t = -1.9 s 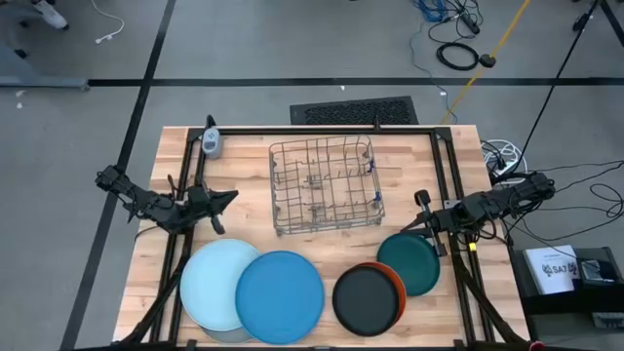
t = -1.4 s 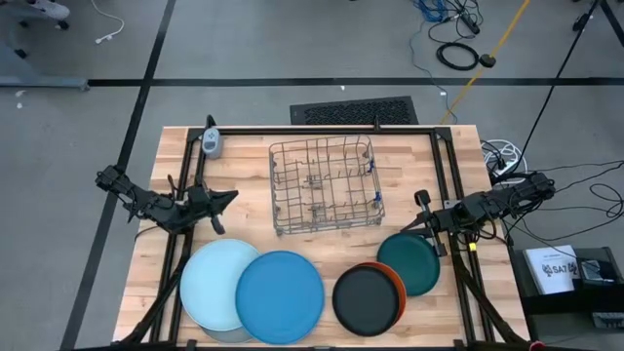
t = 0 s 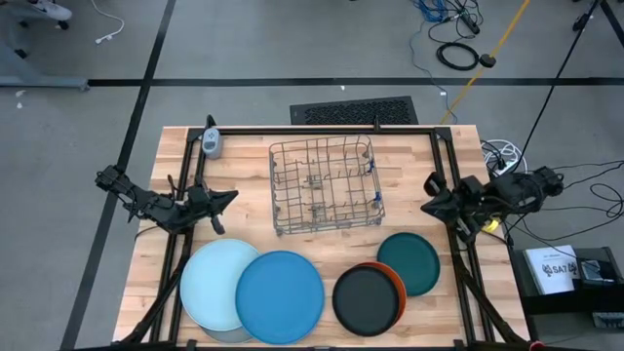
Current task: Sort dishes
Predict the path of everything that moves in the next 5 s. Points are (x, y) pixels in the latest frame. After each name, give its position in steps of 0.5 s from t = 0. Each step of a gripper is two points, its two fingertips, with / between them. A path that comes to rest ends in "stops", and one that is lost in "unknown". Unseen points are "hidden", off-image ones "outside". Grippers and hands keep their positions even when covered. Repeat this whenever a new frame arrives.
light blue plate: (223, 285) (223, 285) (223, 285) (223, 285) (223, 285) (223, 285) (223, 285) (223, 288) (223, 292) (223, 297) (224, 298)
robot's left gripper: (238, 193)/(238, 193) (238, 192)/(238, 192) (235, 192)/(235, 192) (227, 227)/(227, 227) (235, 233)/(234, 234) (240, 228)/(235, 239) (240, 227)/(236, 239) (241, 223)/(237, 235) stops
robot's right gripper: (420, 209)/(420, 209) (375, 203)/(375, 202) (318, 231)/(318, 231) (279, 261)/(279, 260) (286, 274)/(285, 261) (299, 274)/(301, 260) (299, 264)/(302, 250) (297, 264)/(300, 250) (293, 266)/(297, 253) (293, 257)/(294, 256) (294, 253)/(294, 253)

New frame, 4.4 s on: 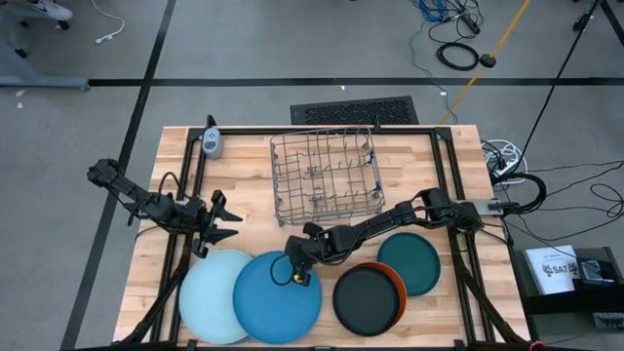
blue plate: (277, 297) (280, 296) (282, 295) (285, 290) (289, 285) stops
robot's left gripper: (242, 221)/(238, 233) (242, 221)/(238, 233) (243, 220)/(239, 231) (245, 215)/(243, 227) (247, 219)/(245, 230) (247, 225)/(246, 234) (248, 228)/(246, 236) (250, 231)/(250, 239) (253, 232)/(254, 238) (249, 250)/(251, 257) (255, 252)/(257, 260)
robot's right gripper: (293, 259)/(294, 256) (293, 253)/(294, 253) (294, 249)/(294, 249) (294, 242)/(294, 242) (294, 236)/(294, 236) (291, 247)/(291, 246) (287, 255)/(291, 243) (290, 254)/(294, 240) stops

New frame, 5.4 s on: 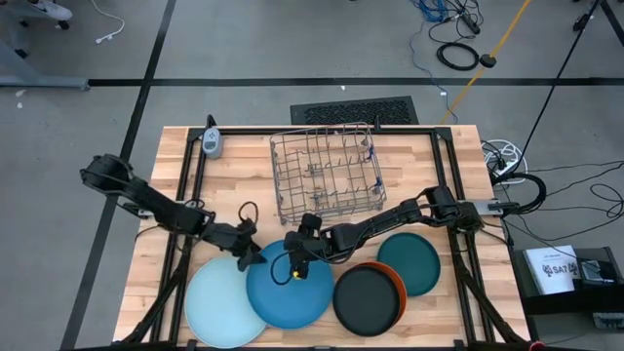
blue plate: (290, 284) (293, 289) (292, 293) (293, 269) (293, 254) (292, 245) (298, 232) (314, 208) (324, 185) (334, 161) (345, 145)
black plate: (366, 301) (366, 302) (369, 306) (369, 312) stops
robot's left gripper: (264, 254)/(267, 263) (276, 263)/(277, 266) (282, 260)/(282, 261) (278, 236)/(278, 237) (275, 226)/(275, 227) (277, 220)/(277, 221) (277, 216)/(277, 218) (242, 180)/(241, 201) (239, 185)/(239, 203) (241, 188)/(241, 205) (242, 189)/(242, 207)
robot's right gripper: (288, 251)/(292, 236) (288, 254)/(292, 240) (285, 250)/(288, 234) (284, 243)/(288, 226) (290, 232)/(296, 216) (297, 230)/(302, 216) (301, 224)/(301, 223) (328, 207)/(328, 207) (355, 167)/(356, 167) (353, 146)/(354, 146) (359, 142)/(360, 142)

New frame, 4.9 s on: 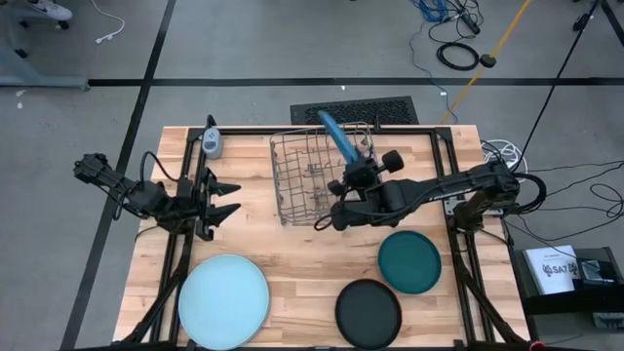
blue plate: (342, 144) (356, 147) (365, 149) (367, 152) (368, 155) (369, 158) (370, 160) stops
robot's left gripper: (242, 189)/(242, 206) (243, 190)/(244, 208) (242, 184)/(244, 202) (242, 184)/(244, 201) (242, 182)/(244, 200) (242, 182)/(244, 200) (242, 182)/(244, 200) (242, 182)/(244, 200) (242, 182)/(244, 200) (243, 186)/(243, 205) (243, 219)/(234, 237)
robot's right gripper: (355, 147)/(355, 146) (375, 148)/(375, 148) (381, 144)/(381, 144) (385, 139)/(386, 139) (382, 144)/(382, 144) (378, 149)/(380, 148) (372, 153)/(385, 147) (367, 144)/(382, 136) (332, 160)/(345, 147) (275, 237)/(279, 219) (267, 266)/(268, 250)

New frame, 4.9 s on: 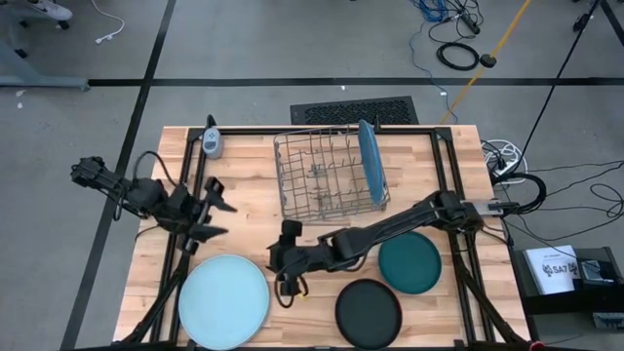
light blue plate: (224, 302) (224, 302) (224, 302) (224, 302) (229, 298) (237, 291) (239, 287) (240, 283) stops
robot's left gripper: (238, 213)/(230, 232) (245, 237)/(242, 252) (235, 246)/(233, 261) (246, 255)/(241, 272) (250, 250)/(246, 263) (251, 245)/(251, 246) (254, 238)/(254, 238) (240, 264)/(239, 270) (238, 303)/(233, 322) (240, 317)/(237, 336) (243, 313)/(240, 332)
robot's right gripper: (266, 265)/(268, 248) (277, 270)/(276, 254) (276, 270)/(275, 254) (277, 271)/(276, 254) (277, 270)/(275, 253) (277, 270)/(276, 253) (277, 270)/(276, 254) (281, 270)/(280, 254) (290, 274)/(288, 257) stops

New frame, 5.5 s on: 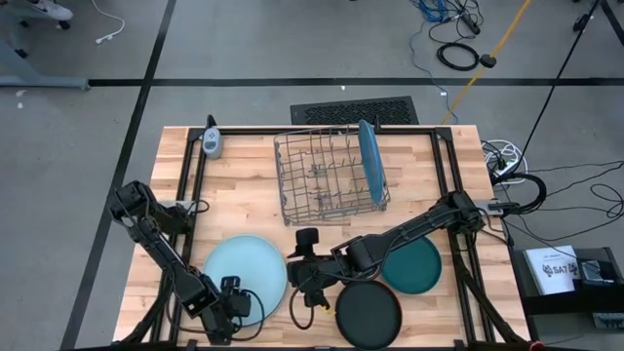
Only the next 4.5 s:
light blue plate: (245, 280) (247, 255) (249, 249) (250, 244) (252, 244) (253, 245) (254, 246) (258, 248) (259, 251) (256, 257)
gray plate: hidden (247, 262) (248, 256) (248, 256) (248, 253) (248, 252) (247, 251) (245, 248) (244, 241) (244, 230)
robot's left gripper: (240, 305)/(237, 324) (249, 281)/(250, 298) (254, 272)/(256, 289) (256, 283)/(256, 283) (253, 283)/(253, 283) (255, 285)/(255, 285) (256, 285)/(256, 285) (258, 289)/(258, 289) (259, 282)/(258, 290) (256, 288)/(255, 291)
robot's right gripper: (289, 274)/(288, 257) (287, 276)/(286, 259) (287, 282)/(286, 266) (286, 282)/(285, 265) (286, 282)/(285, 265) (283, 290)/(279, 274) (284, 281)/(280, 268) (281, 270)/(281, 266) (278, 274)/(278, 274) (273, 282)/(273, 282)

